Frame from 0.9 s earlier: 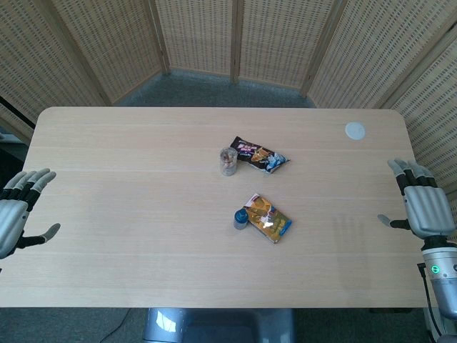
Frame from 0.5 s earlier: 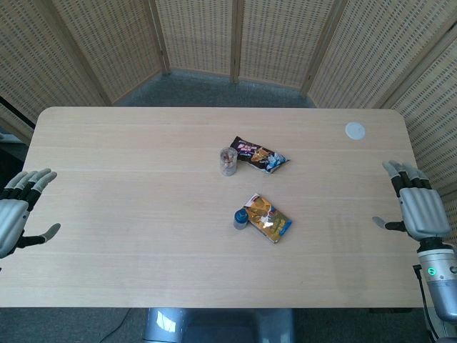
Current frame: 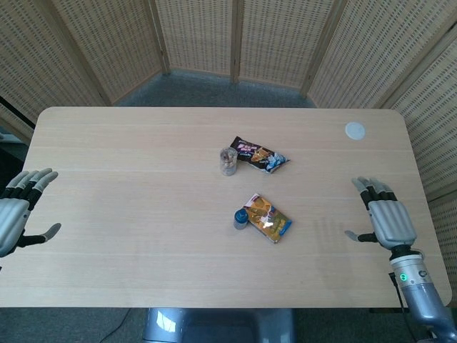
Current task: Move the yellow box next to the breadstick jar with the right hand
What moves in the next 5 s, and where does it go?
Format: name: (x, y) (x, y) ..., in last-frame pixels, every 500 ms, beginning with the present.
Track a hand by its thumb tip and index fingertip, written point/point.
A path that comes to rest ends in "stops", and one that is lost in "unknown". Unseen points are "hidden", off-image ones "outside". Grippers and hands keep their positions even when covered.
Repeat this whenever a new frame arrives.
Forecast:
yellow snack packet: (268, 218) (268, 218) (268, 218) (268, 218) (268, 218) (268, 218) (267, 211) (269, 207) stops
left robot hand: (60, 224)/(57, 174) (56, 224)/(54, 172) (56, 222)/(53, 171) (53, 220)/(49, 170) (50, 220)/(45, 170) (49, 220)/(43, 169) (47, 220)/(42, 169) (47, 221)/(41, 170) (44, 223)/(37, 171) stops
right robot hand: (346, 232)/(353, 179) (317, 239)/(318, 190) (295, 239)/(298, 192) (286, 243)/(288, 197) (273, 243)/(277, 199) (265, 242)/(269, 199) (270, 230)/(271, 187) (275, 225)/(275, 183) (271, 230)/(271, 189) (272, 226)/(268, 184) (274, 223)/(268, 180)

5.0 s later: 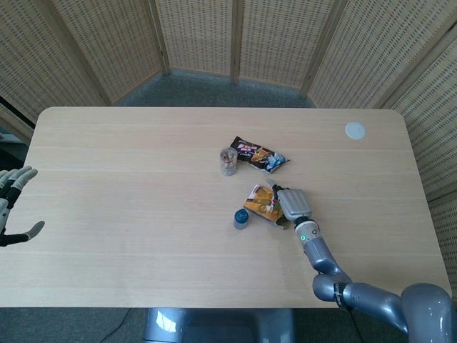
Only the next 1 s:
yellow snack packet: (268, 206) (271, 194) (269, 165)
right robot hand: (274, 223)/(268, 180) (275, 212)/(273, 170) (274, 188)/(273, 140)

